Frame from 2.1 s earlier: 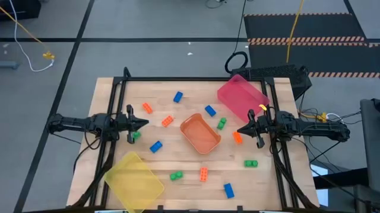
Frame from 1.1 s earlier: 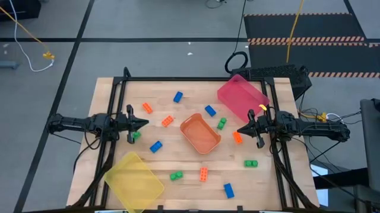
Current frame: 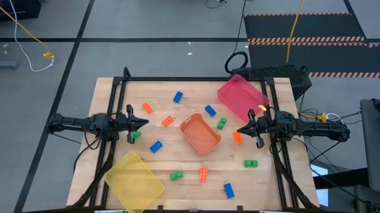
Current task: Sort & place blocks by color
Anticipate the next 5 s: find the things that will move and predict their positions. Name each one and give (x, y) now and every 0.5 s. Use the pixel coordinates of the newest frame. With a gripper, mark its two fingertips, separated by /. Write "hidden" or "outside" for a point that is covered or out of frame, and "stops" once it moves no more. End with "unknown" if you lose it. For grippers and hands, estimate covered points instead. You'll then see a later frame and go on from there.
green block: (135, 137) (135, 137) (135, 137) (135, 137) (135, 137) (135, 137) (148, 127) (164, 116) (185, 111) (195, 120) (197, 130)
robot's left gripper: (149, 121)/(149, 122) (148, 121)/(148, 122) (143, 103)/(143, 104) (145, 107)/(148, 110) (136, 128)/(139, 132) (131, 128)/(139, 136) (129, 133)/(136, 139) (148, 124)/(151, 127) (186, 112)/(188, 116) (192, 118)/(194, 123) (185, 110)/(189, 123)

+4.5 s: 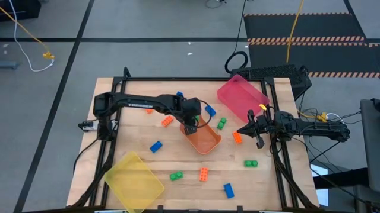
green block: (195, 120) (197, 130) (197, 130) (197, 130) (193, 131) (186, 134) stops
orange block: (167, 121) (167, 121) (167, 121) (167, 121) (168, 121) (168, 118) (166, 114) hidden hidden hidden (128, 167)
robot's left gripper: (192, 118)/(194, 123) (185, 110)/(189, 123) (163, 105)/(168, 113) (165, 115)/(170, 122) (166, 120)/(170, 125) (166, 115)/(169, 119) (165, 113)/(168, 117) (150, 143)/(153, 147) (136, 164)/(140, 168) (128, 161)/(135, 167) (144, 135)/(151, 145)

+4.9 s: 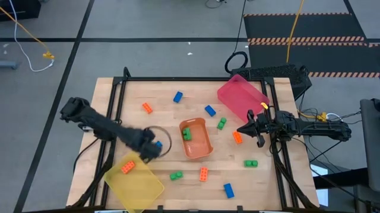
blue block: (156, 147) (156, 147) (156, 147) (157, 143) (171, 126) (195, 108) (210, 103) (222, 99) (224, 99) (225, 99) (227, 98)
robot's left gripper: (137, 140)/(145, 150) (155, 138)/(160, 146) (153, 140)/(160, 149) (159, 141)/(161, 145) (170, 119)/(172, 124) (203, 94)/(205, 99) (218, 95)/(220, 100) (224, 94)/(226, 99) (225, 95)/(228, 100) (227, 96)/(229, 102) (225, 97)/(227, 103)
robot's right gripper: (237, 131)/(237, 131) (235, 128)/(235, 126) (235, 129)/(235, 123) (235, 129)/(235, 122) (235, 126)/(235, 120) (238, 113)/(240, 107) (232, 111)/(235, 104) (226, 108)/(231, 99) (223, 107)/(229, 98) (222, 103)/(227, 95) (224, 100)/(226, 98)

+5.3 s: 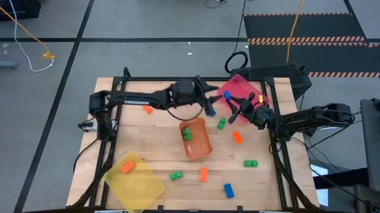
blue block: (227, 96) (236, 92) (232, 94) (229, 96) (229, 96) (229, 96) (229, 96) (229, 96) (229, 96) hidden (229, 96)
robot's left gripper: (219, 87)/(222, 95) (195, 90)/(198, 97) (179, 85)/(183, 90) (175, 86)/(180, 91) (179, 80)/(183, 85) (175, 78)/(179, 83) (171, 82)/(175, 87) (169, 87)/(173, 92) (170, 88)/(173, 94) (171, 88)/(174, 94) (178, 85)/(182, 90)
robot's right gripper: (226, 98)/(228, 96) (235, 95)/(237, 93) (233, 94)/(243, 89) (223, 99)/(232, 91) (218, 94)/(226, 83) (211, 104)/(218, 95) (209, 115)/(215, 105) (207, 117)/(213, 108) (210, 114)/(213, 109) (216, 105)/(218, 101) (242, 96)/(245, 93)

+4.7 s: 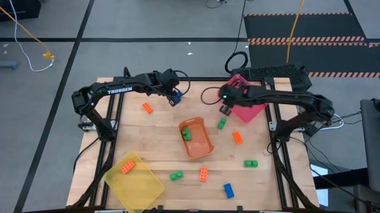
robot's left gripper: (172, 87)/(175, 93) (178, 84)/(182, 89) (180, 84)/(184, 89) (180, 85)/(183, 90) (190, 86)/(193, 92) (193, 87)/(194, 93) (192, 88)/(194, 94) stops
robot's right gripper: (227, 97)/(230, 93) (244, 102)/(247, 99) (244, 107)/(250, 100) (233, 113)/(237, 103) (227, 123)/(227, 113) (224, 128)/(222, 118) (221, 131)/(219, 123) (222, 129)/(221, 125) (222, 126)/(222, 124) (224, 121)/(224, 121) (222, 122)/(222, 120)

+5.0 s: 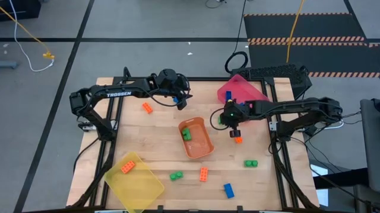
green block: (221, 121) hidden hidden (218, 118) (210, 121) (202, 128) (197, 130) (194, 130) stops
robot's left gripper: (190, 90)/(192, 96) (190, 91)/(192, 97) (194, 87)/(196, 94) (184, 83)/(186, 89) (177, 81)/(179, 88) (177, 82)/(179, 89) (176, 84)/(179, 90) (176, 85)/(178, 91) (176, 84)/(178, 91) (179, 89)/(181, 96) (180, 92)/(181, 99)
robot's right gripper: (222, 122)/(222, 120) (222, 126)/(222, 116) (222, 123)/(222, 116) (219, 118)/(219, 118) (209, 115)/(209, 115) (201, 124)/(201, 123) (202, 126)/(202, 119) (226, 129)/(230, 123) (237, 136)/(243, 130) (235, 139)/(241, 134) (237, 142)/(243, 137)

